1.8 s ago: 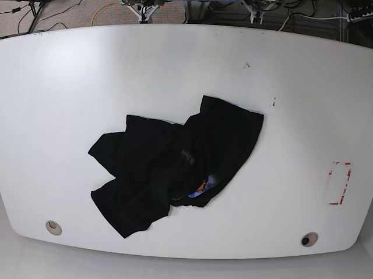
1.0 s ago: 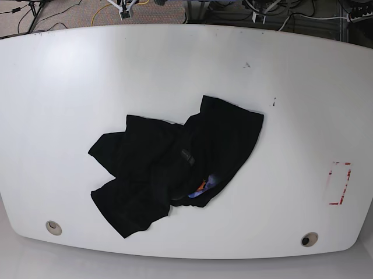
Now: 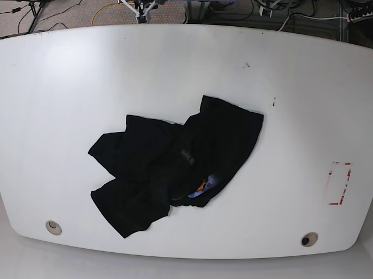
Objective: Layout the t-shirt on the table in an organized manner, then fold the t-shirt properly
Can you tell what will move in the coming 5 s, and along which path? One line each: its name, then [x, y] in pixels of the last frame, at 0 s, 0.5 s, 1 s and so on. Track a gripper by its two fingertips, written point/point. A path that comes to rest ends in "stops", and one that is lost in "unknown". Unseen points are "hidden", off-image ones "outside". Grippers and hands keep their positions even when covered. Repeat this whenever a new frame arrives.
robot's left gripper: [263, 4]/[257, 3] [265, 7]/[259, 6] outside outside outside [303, 13]/[295, 11] [304, 50]/[296, 48] [317, 76]/[288, 72] [318, 84]/[290, 81] stops
robot's right gripper: [152, 9]/[152, 9] outside outside outside outside [133, 5]/[133, 5] [131, 42]/[130, 43] [134, 76]/[122, 79] [185, 106]/[168, 114] [200, 119]/[184, 124] [204, 115]/[189, 119]

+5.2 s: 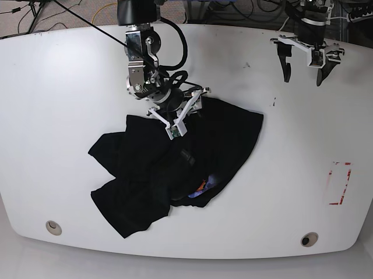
black t-shirt: [174, 163] [174, 163] [174, 163] [174, 163] [180, 156] [191, 149] [200, 168] [221, 185] [228, 190] [224, 194] [224, 195]
robot's left gripper: [318, 86]/[290, 83] [318, 86]/[290, 83] [318, 86]/[290, 83] [317, 86]/[290, 83] [289, 91]/[261, 86] [248, 100]/[222, 91] [232, 100]/[206, 89] [225, 100]/[201, 89] [212, 112]/[188, 102] [195, 123]/[172, 116] [196, 133]/[176, 128]
robot's right gripper: [204, 116]/[189, 120] [210, 126]/[195, 130] [211, 125]/[197, 128] [207, 134]/[205, 134] [238, 136]/[236, 138] [245, 174]/[243, 176] [254, 238]/[252, 241] outside outside outside outside

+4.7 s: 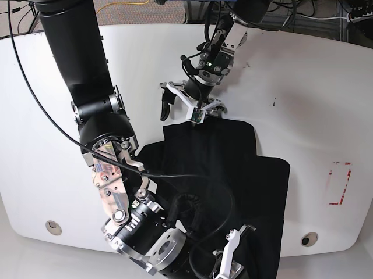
black t-shirt: [221, 196] [226, 193] [231, 190] [234, 184] [229, 178] [205, 182] [174, 184] [157, 185] [151, 188] stops
robot's left gripper: [191, 128]/[168, 121] [201, 135]/[194, 134] [226, 128]/[225, 128] [252, 121]/[251, 121] [277, 128]/[276, 128] [307, 152]/[306, 151] [332, 197]/[331, 197] [319, 200]/[304, 197] [266, 171]/[238, 162] [238, 165]/[213, 161] [223, 172]/[199, 168]

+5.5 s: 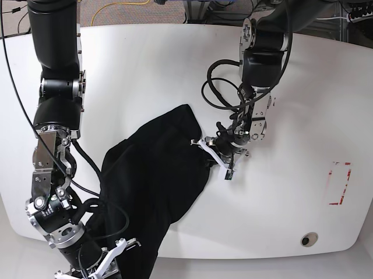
black t-shirt: [149, 189] [157, 188] [173, 186] [164, 189] [155, 193] [150, 195] [148, 194] stops
robot's left gripper: [209, 167]/[202, 166] [205, 166]/[204, 166] [244, 185]/[244, 185] [304, 202]/[304, 202] [363, 227]/[363, 227] [322, 203]/[301, 198] [256, 175]/[234, 168] [234, 168]/[213, 167] [224, 176]/[204, 176] [203, 170]/[199, 169] [209, 170]/[208, 170]

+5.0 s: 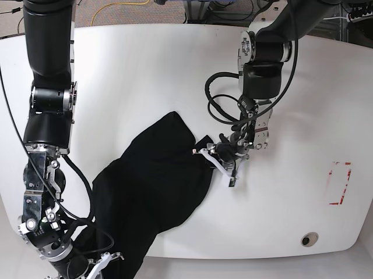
black t-shirt: [146, 193] [169, 194] [193, 199] [228, 224] [265, 253] [245, 250] [204, 201] [198, 169] [217, 151] [229, 137] [232, 133]
robot's left gripper: [209, 170]/[208, 170] [237, 189]/[236, 189] [283, 224]/[282, 224] [345, 268]/[343, 268] outside outside [349, 252]/[347, 252] [323, 183]/[322, 183] [323, 125]/[322, 125] [334, 95]/[334, 95] [335, 88]/[334, 87]
robot's right gripper: outside outside outside outside outside outside [69, 256]/[67, 257] [78, 192]/[76, 192] [82, 152]/[80, 152] [85, 132]/[83, 132] [88, 126]/[87, 127]

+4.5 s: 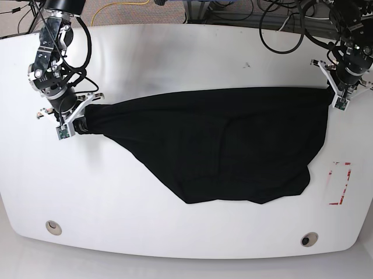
black t-shirt: [228, 137] [232, 133] [233, 128] [232, 125] stops
robot's left gripper: [334, 97]/[333, 96] [335, 88]/[334, 88] [339, 86]/[334, 84] [341, 84]/[325, 76] [341, 76]/[325, 68] [340, 72]/[325, 64] [339, 69]/[324, 61] [343, 63]/[328, 55] [346, 72]/[331, 63] outside/[357, 110] outside/[364, 123]
robot's right gripper: [84, 132]/[82, 133] [88, 127]/[86, 127] [87, 122]/[85, 122] [87, 124]/[85, 124] [86, 123]/[85, 124] [87, 124]/[85, 124] [87, 124]/[85, 124] [87, 124]/[85, 124] [87, 123]/[85, 124] [87, 120]/[85, 120] [92, 111]/[81, 113]

